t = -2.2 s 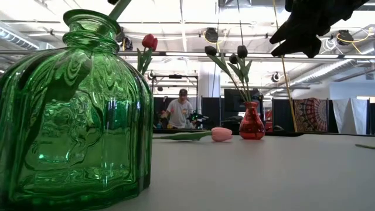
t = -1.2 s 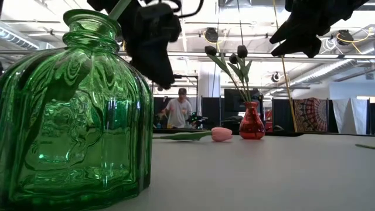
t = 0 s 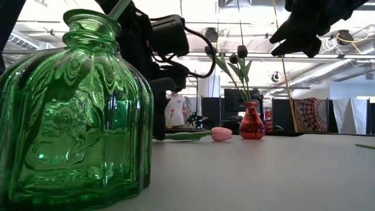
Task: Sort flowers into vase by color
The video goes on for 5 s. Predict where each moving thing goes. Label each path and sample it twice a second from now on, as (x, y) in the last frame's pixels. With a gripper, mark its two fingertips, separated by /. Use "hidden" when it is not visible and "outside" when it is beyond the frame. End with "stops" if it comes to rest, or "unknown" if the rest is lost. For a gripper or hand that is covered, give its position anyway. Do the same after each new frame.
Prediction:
pink tulip: (197, 135) (197, 135) (197, 135) (207, 112) (210, 56) (196, 13) hidden hidden hidden hidden hidden
robot's left gripper: (159, 130)/(162, 130) (160, 134)/(162, 135) (160, 135)/(160, 135) (171, 110)/(171, 110) (188, 58)/(188, 58) (186, 16)/(186, 16) outside outside outside outside outside
robot's right gripper: (270, 44)/(272, 55) (270, 44)/(272, 55) (270, 44)/(272, 55) (270, 44)/(272, 55) (270, 44)/(272, 55) (270, 43)/(271, 54) (270, 43)/(271, 54) (265, 34)/(267, 47) (256, 15)/(260, 34) outside outside

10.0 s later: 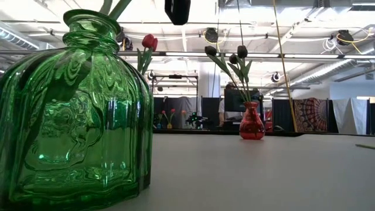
pink tulip: (106, 6) (106, 7) (103, 8) stops

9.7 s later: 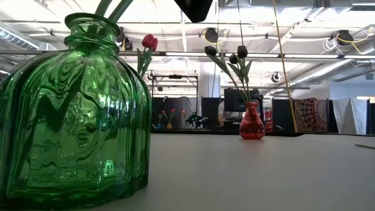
pink tulip: (101, 9) (102, 9) (102, 10) (101, 11) (98, 16) (102, 22) (101, 24) (99, 24) stops

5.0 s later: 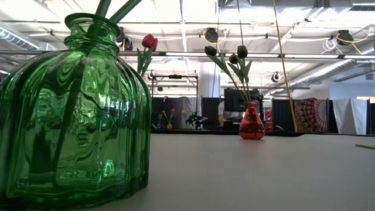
pink tulip: (98, 25) (99, 25) (100, 25) (101, 25) (104, 25) stops

